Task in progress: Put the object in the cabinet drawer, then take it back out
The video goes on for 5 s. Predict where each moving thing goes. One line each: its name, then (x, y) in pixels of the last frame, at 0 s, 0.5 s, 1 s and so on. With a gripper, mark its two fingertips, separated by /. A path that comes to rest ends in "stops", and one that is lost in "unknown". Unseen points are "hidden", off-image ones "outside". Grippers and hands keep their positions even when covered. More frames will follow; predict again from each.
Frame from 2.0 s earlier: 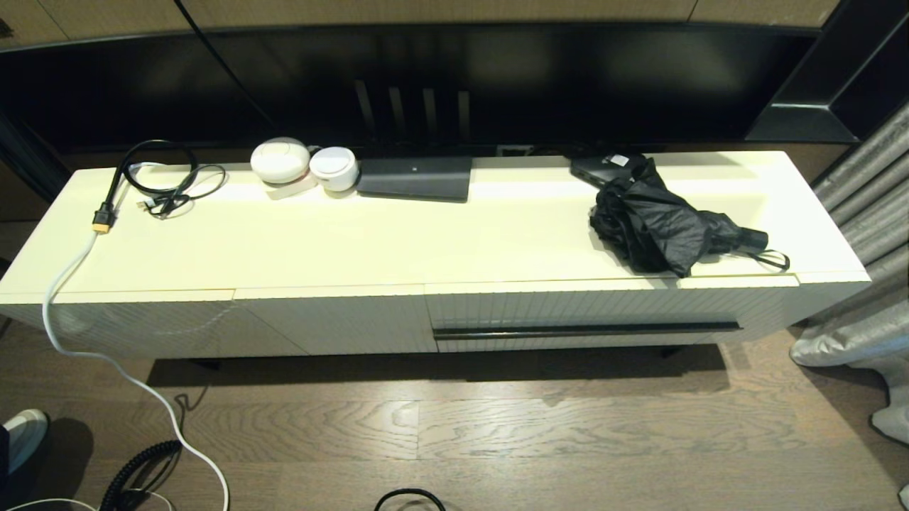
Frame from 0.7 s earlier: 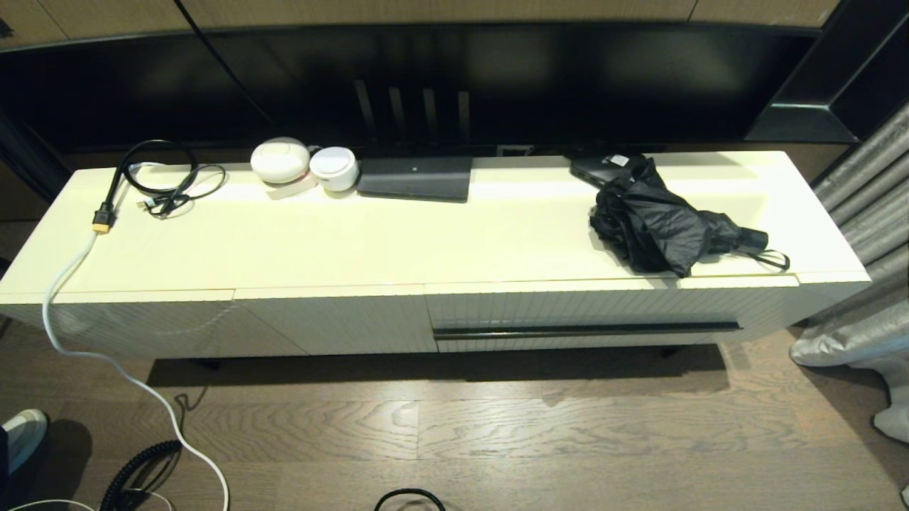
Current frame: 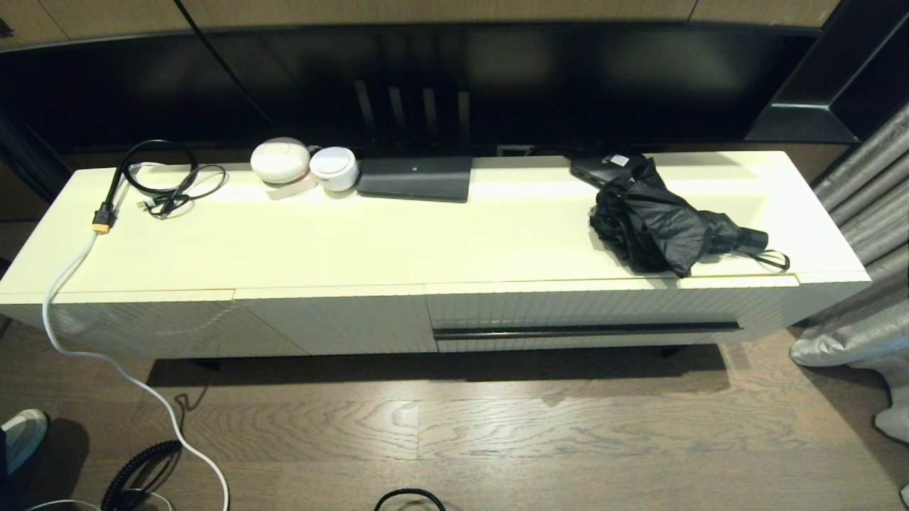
robot's right gripper: outside outside outside outside (792, 290)/(793, 287) (685, 336)/(685, 334) (666, 384)/(665, 382) (627, 377)/(626, 376) (626, 407)/(614, 369) (622, 411)/(603, 356) (607, 397)/(593, 341)

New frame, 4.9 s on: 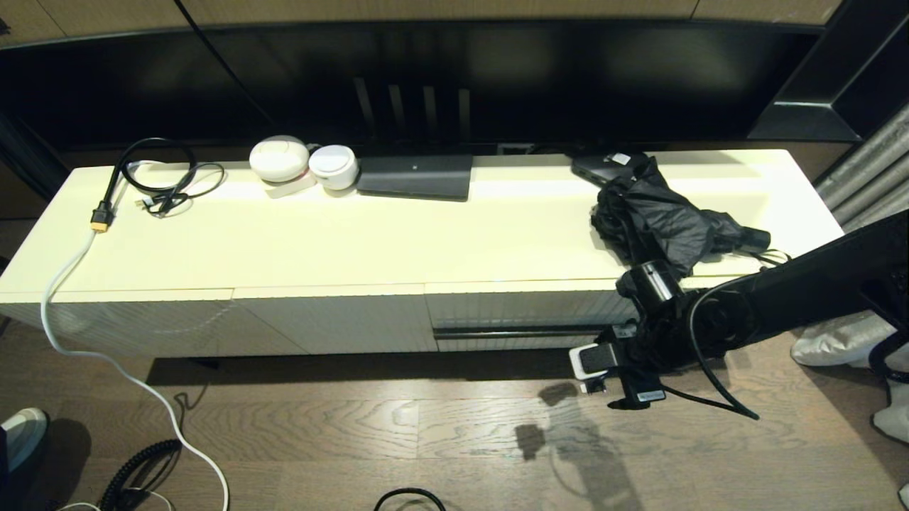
cream drawer with black handle: (599, 277) (599, 277) (599, 277) (599, 277) (599, 277) (602, 288) (606, 301) (608, 312) (610, 316) stops
black smartphone: hidden hidden hidden hidden hidden hidden (4, 255) (20, 255) (28, 257) stops
robot's right gripper: (611, 403)/(596, 346) (599, 386)/(589, 330) (596, 378)/(587, 322) (593, 378)/(585, 324) (598, 391)/(588, 336) (610, 419)/(597, 360) (614, 434)/(601, 372) (618, 451)/(606, 387) (632, 474)/(617, 404) (644, 465)/(630, 391) (724, 429)/(714, 390)

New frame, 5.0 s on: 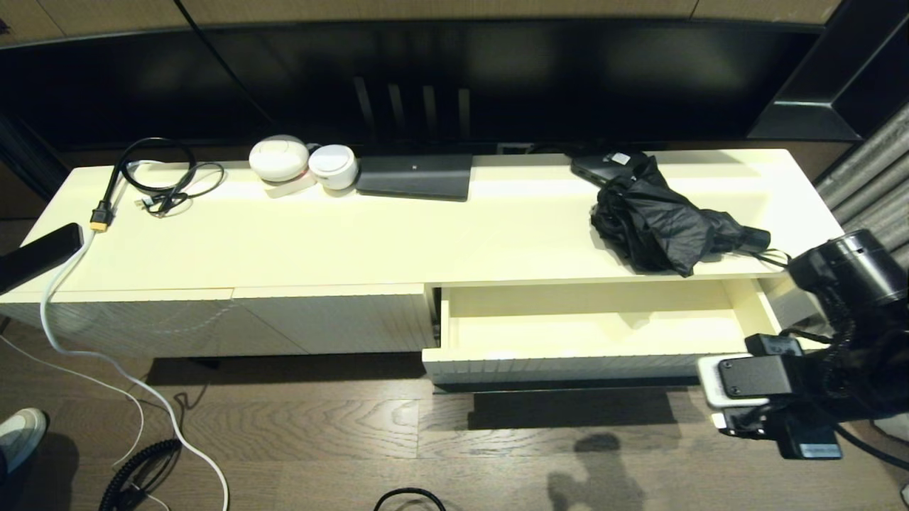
cream drawer with black handle: (611, 319) (611, 319) (611, 319) (611, 319) (611, 319) (611, 319) (612, 323) (614, 334) (616, 340) (620, 355) (622, 361)
robot's right gripper: (724, 429)/(714, 390) (766, 381)/(766, 379) (673, 335)/(673, 333) (631, 326)/(631, 325) (628, 328)/(627, 327) (625, 328)/(625, 327) (634, 347)/(634, 346) (639, 369)/(639, 367) (636, 386)/(636, 384) (649, 407)/(648, 406) (663, 428)/(662, 427)

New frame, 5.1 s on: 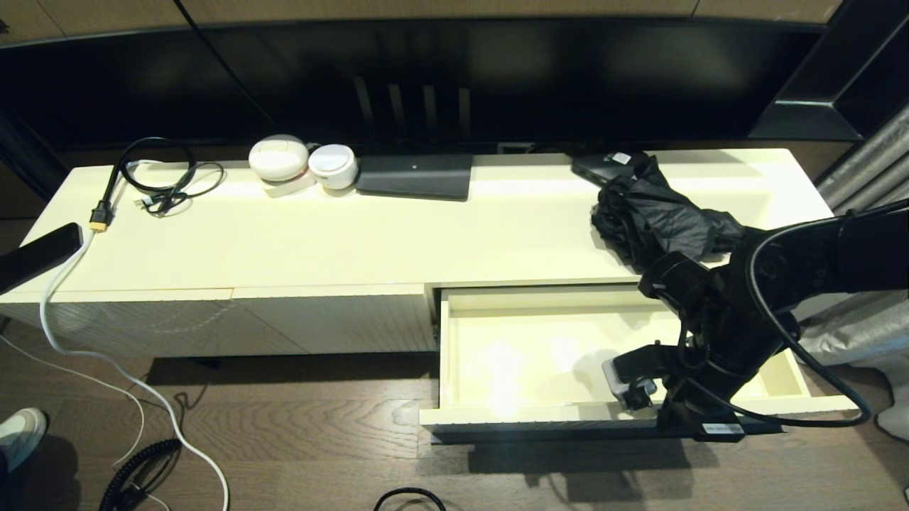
robot's right gripper: (662, 428)/(662, 426) (691, 391)/(690, 389) (786, 331)/(785, 329) (756, 263)/(756, 261) (744, 300)/(732, 259) (718, 296)/(704, 232) (696, 263)/(686, 198) (683, 247)/(675, 182) (678, 243)/(670, 181) (671, 237)/(666, 176) (674, 235)/(671, 201)

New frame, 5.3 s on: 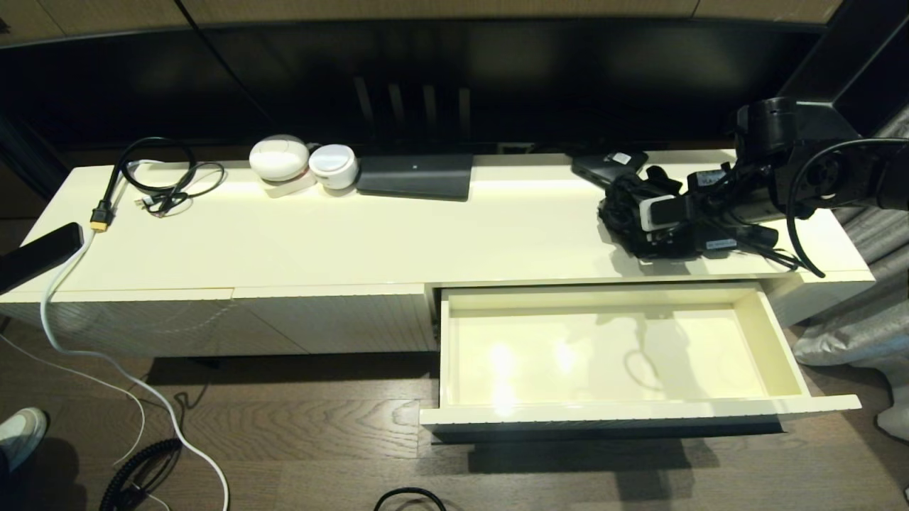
black folding umbrella: (672, 221) (677, 230) (673, 253) (654, 295) (629, 328) (621, 343) (621, 350) (621, 355) stops
robot's right gripper: (680, 230)/(679, 204) (686, 225)/(686, 206) (685, 240)/(685, 224) (665, 297)/(666, 281) (633, 334)/(634, 319) (617, 342)/(617, 329) (638, 351)/(635, 339) (638, 360)/(630, 319) (662, 365)/(650, 296) (725, 459)/(713, 411) (743, 509)/(743, 506)

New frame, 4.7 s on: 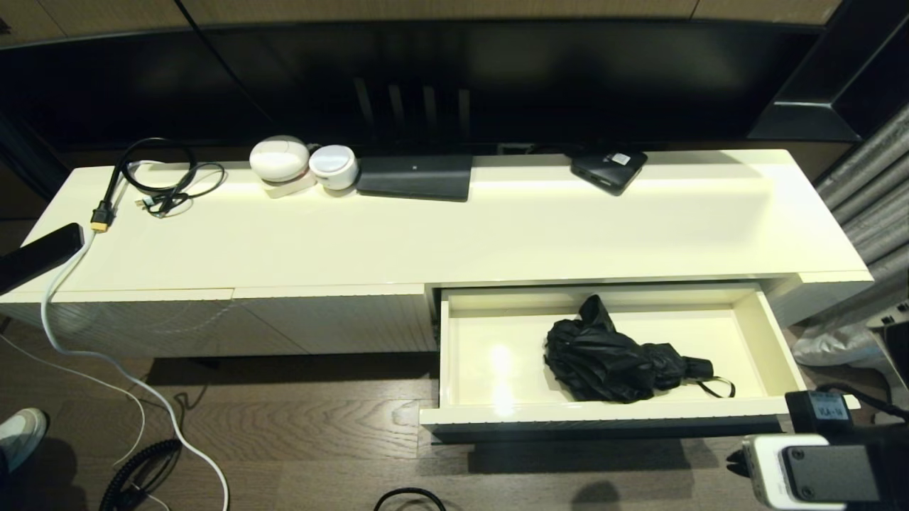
black folding umbrella: (621, 359) (621, 359) (621, 359) (621, 359) (621, 359) (621, 359) (616, 347) (613, 336) (609, 324) (606, 312) (604, 307)
cream drawer with black handle: (622, 362) (622, 362) (622, 362) (622, 362) (622, 361) (622, 361) (620, 352) (617, 341) (614, 330) (611, 320) (609, 315)
robot's right gripper: (733, 463)/(732, 460) (738, 510)/(738, 508) (723, 503)/(723, 501) (679, 474)/(679, 472) (657, 449)/(657, 448) (657, 427)/(657, 425) (651, 409)/(651, 408) (642, 397)/(642, 395) (636, 381)/(636, 380) (636, 365)/(637, 363) (630, 352)/(631, 350)

